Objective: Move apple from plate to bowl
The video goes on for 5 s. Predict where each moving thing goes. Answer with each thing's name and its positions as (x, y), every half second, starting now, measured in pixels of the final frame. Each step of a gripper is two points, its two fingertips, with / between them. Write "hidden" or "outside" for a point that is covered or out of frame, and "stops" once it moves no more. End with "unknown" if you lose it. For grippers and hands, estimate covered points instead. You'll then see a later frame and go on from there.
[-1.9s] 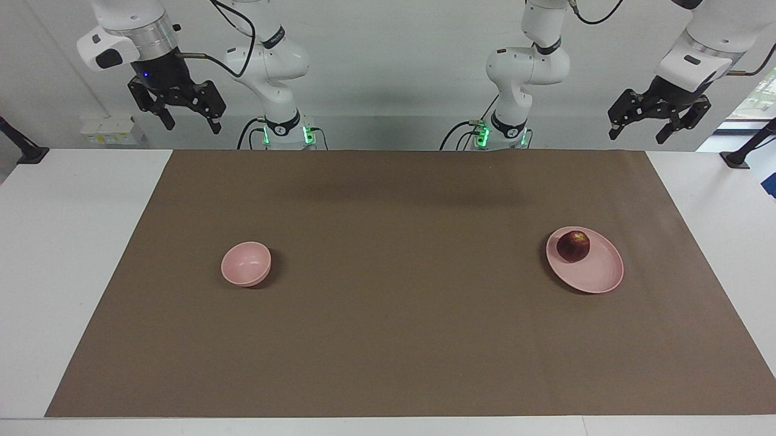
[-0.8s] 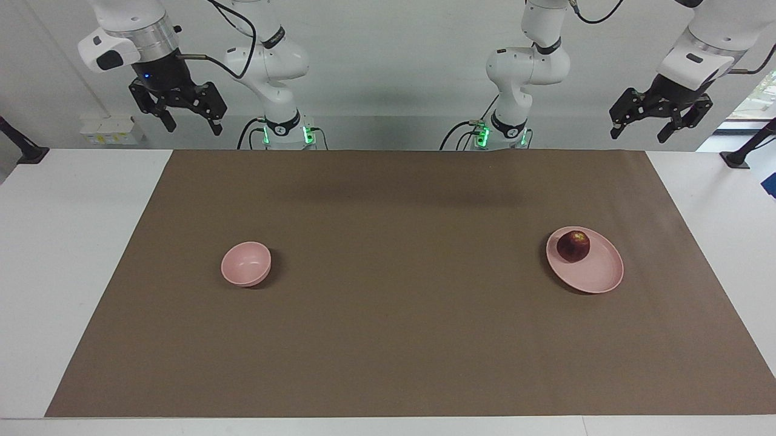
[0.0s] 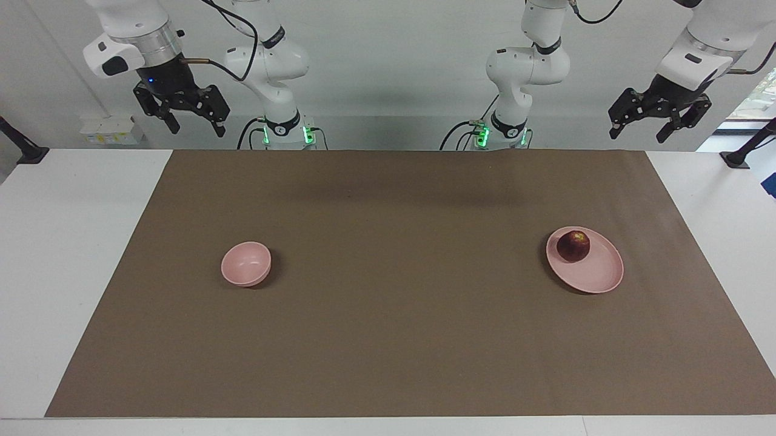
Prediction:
dark red apple: (574, 246) (574, 246) (574, 246) (574, 246) (574, 246) (573, 247) (576, 246) (544, 229) (484, 212) (424, 196) (380, 174)
robot's left gripper: (615, 135)/(660, 138) (609, 147)/(652, 150) (592, 183)/(631, 186) (577, 210)/(614, 212) (563, 232)/(598, 234) (561, 243)/(592, 245) (566, 245)/(590, 247) (540, 223)/(563, 228) (481, 205)/(502, 214) (421, 187)/(439, 200) (374, 162)/(391, 177)
robot's right gripper: (178, 130)/(220, 134) (193, 132)/(235, 133) (197, 133)/(239, 133) (208, 139)/(249, 135) (235, 162)/(275, 156) (260, 184)/(299, 178) (271, 182)/(308, 176) (291, 178)/(324, 172) (316, 154)/(337, 154) (336, 135)/(351, 150) (352, 152)/(365, 174)

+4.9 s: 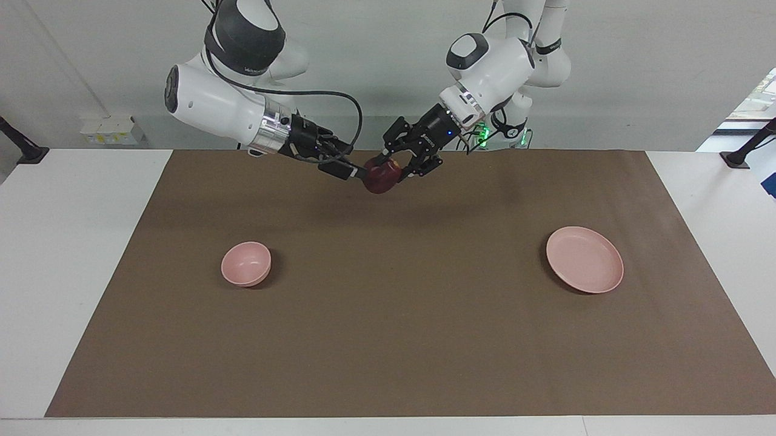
dark red apple: (381, 174) (372, 168) (374, 168) (376, 168) (377, 168) (377, 168) (376, 168) (374, 167) (344, 164) (298, 168) (270, 208)
robot's left gripper: (377, 164)/(394, 179) (370, 157)/(387, 174) (371, 158)/(388, 174) (371, 158)/(388, 174) (371, 158)/(389, 175) (370, 157)/(389, 174) (372, 151)/(396, 175) (404, 173)/(426, 193) (429, 189)/(454, 206) (459, 198)/(492, 209) (492, 205)/(528, 212)
robot's right gripper: (352, 150)/(366, 172) (346, 162)/(357, 185) (354, 160)/(367, 183) (367, 161)/(381, 182) (371, 163)/(383, 181) (371, 163)/(382, 181) (371, 163)/(382, 181) (370, 163)/(381, 181) (343, 159)/(354, 176) (298, 162)/(311, 174) (260, 200)/(279, 208)

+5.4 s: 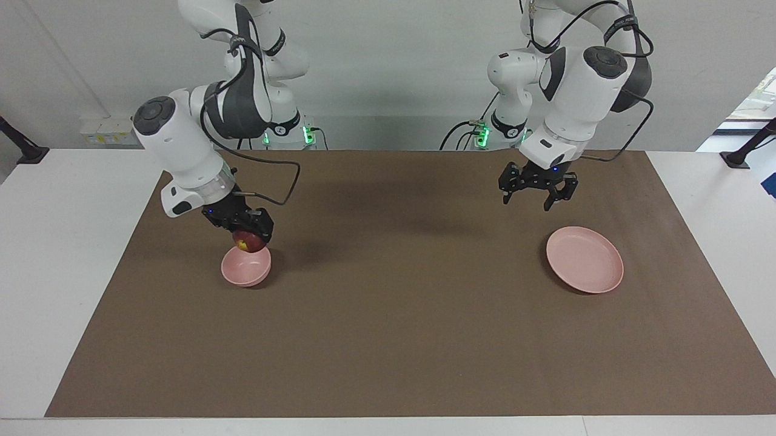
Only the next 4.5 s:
dark red apple: (250, 237) (245, 258) (238, 258) (240, 262) stops
robot's left gripper: (507, 202)/(545, 208) (541, 176)/(584, 180) (566, 133)/(611, 136) (572, 136)/(617, 139) (575, 136)/(620, 138) (581, 136)/(625, 138) (592, 137)/(636, 138) stops
robot's right gripper: (242, 231)/(268, 235) (237, 255)/(264, 257) (228, 256)/(255, 258) (231, 258)/(257, 259) (228, 258)/(261, 260) (223, 256)/(258, 257) (206, 211)/(246, 211) (178, 143)/(222, 143) (179, 129)/(223, 129) (171, 125)/(216, 125)

